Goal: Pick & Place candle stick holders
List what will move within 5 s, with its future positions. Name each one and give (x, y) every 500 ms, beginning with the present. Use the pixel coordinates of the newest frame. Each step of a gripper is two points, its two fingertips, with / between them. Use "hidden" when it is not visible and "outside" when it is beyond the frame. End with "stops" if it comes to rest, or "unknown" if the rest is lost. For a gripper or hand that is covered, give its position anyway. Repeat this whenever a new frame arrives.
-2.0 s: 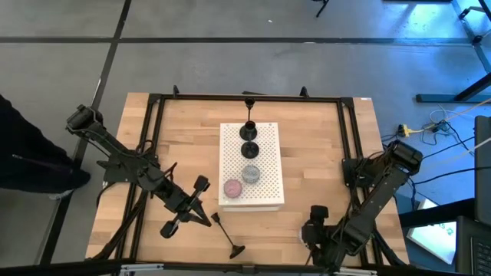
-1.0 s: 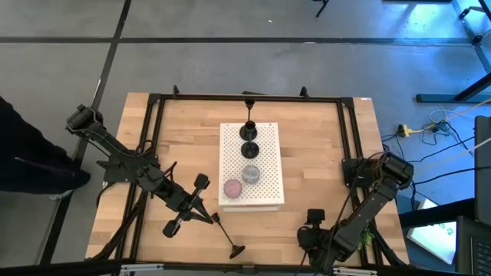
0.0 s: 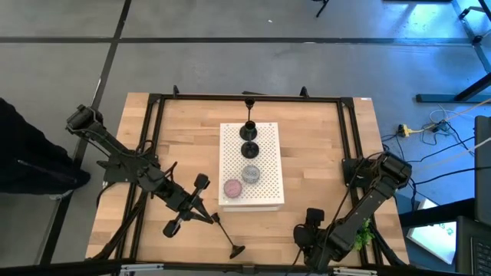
robot's right gripper: (303, 242)/(304, 226) (288, 227)/(292, 209) (270, 200)/(275, 183) (266, 201)/(271, 185) (268, 200)/(272, 184) (267, 200)/(271, 183) (266, 200)/(270, 181) (266, 200)/(270, 181) (266, 200)/(270, 181) (265, 202)/(270, 180) (267, 191)/(272, 169)

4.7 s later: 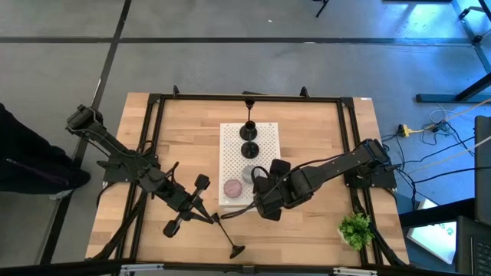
robot's left gripper: (213, 223)/(213, 223) (213, 223)/(213, 223) (213, 223)/(213, 223) (213, 223)/(213, 223) (213, 223)/(213, 223) (213, 223)/(213, 223) (213, 223)/(213, 223) (214, 222)/(214, 222) (213, 231)/(213, 231) (212, 254)/(212, 255) (222, 236)/(222, 236)
robot's right gripper: (264, 199)/(269, 177) (267, 194)/(272, 171) (266, 201)/(270, 178) (266, 202)/(270, 179) (266, 200)/(270, 178) (266, 196)/(270, 172) (274, 204)/(277, 177) (291, 232)/(294, 203) (289, 233)/(298, 207) (300, 274)/(285, 249) (323, 264)/(300, 246)

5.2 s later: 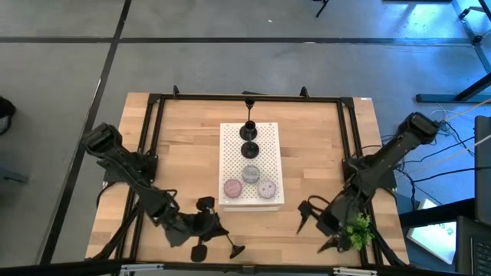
robot's left gripper: (228, 234)/(228, 234) (229, 231)/(229, 231) (222, 236)/(222, 236) (224, 239)/(224, 239) (230, 247)/(230, 247) (228, 242)/(225, 249) (226, 238)/(222, 245) (232, 232)/(228, 238) (230, 236)/(226, 242) (227, 241)/(225, 244) (227, 243)/(227, 244)
robot's right gripper: (317, 253)/(297, 234) (313, 231)/(295, 213) (302, 218)/(289, 197) (310, 229)/(295, 208) (312, 232)/(297, 211) stops

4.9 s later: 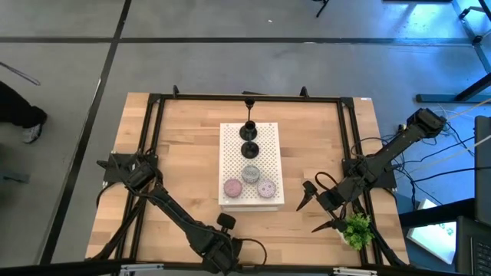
black candlestick holder: (226, 240) (226, 243) (230, 241) (234, 245) (225, 216) (231, 205) (236, 193) (237, 194) (238, 194) (238, 193) (240, 190)
robot's left gripper: (226, 243)/(226, 243) (231, 243)/(231, 243) (234, 233)/(234, 233) (247, 250)/(247, 251) (236, 209)/(236, 209) (243, 205)/(243, 205) (244, 198)/(244, 199) stops
robot's right gripper: (312, 232)/(297, 211) (313, 234)/(296, 213) (317, 234)/(298, 213) (313, 226)/(296, 200) (289, 231)/(278, 203) (260, 203)/(255, 178) (250, 208)/(244, 190) (242, 212)/(237, 194) (240, 206)/(237, 193) (239, 202)/(237, 193) (238, 195)/(238, 195)

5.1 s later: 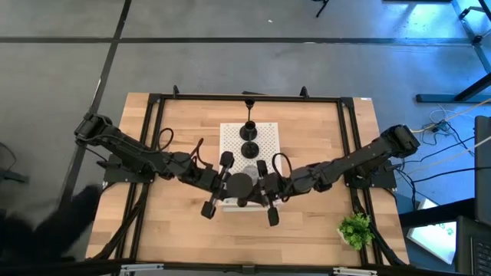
black candlestick holder: (240, 189) (238, 179) (246, 168) (259, 166) (261, 157) (257, 153) (254, 154) (252, 153) stops
robot's left gripper: (248, 194)/(247, 196) (245, 177)/(244, 190) (229, 173)/(230, 187) stops
robot's right gripper: (238, 195)/(238, 194) (237, 188)/(237, 188) (240, 173)/(240, 172) (255, 171)/(255, 170) (256, 160)/(256, 159) (254, 159)/(254, 159) (251, 159)/(251, 159) (248, 158)/(249, 157) stops

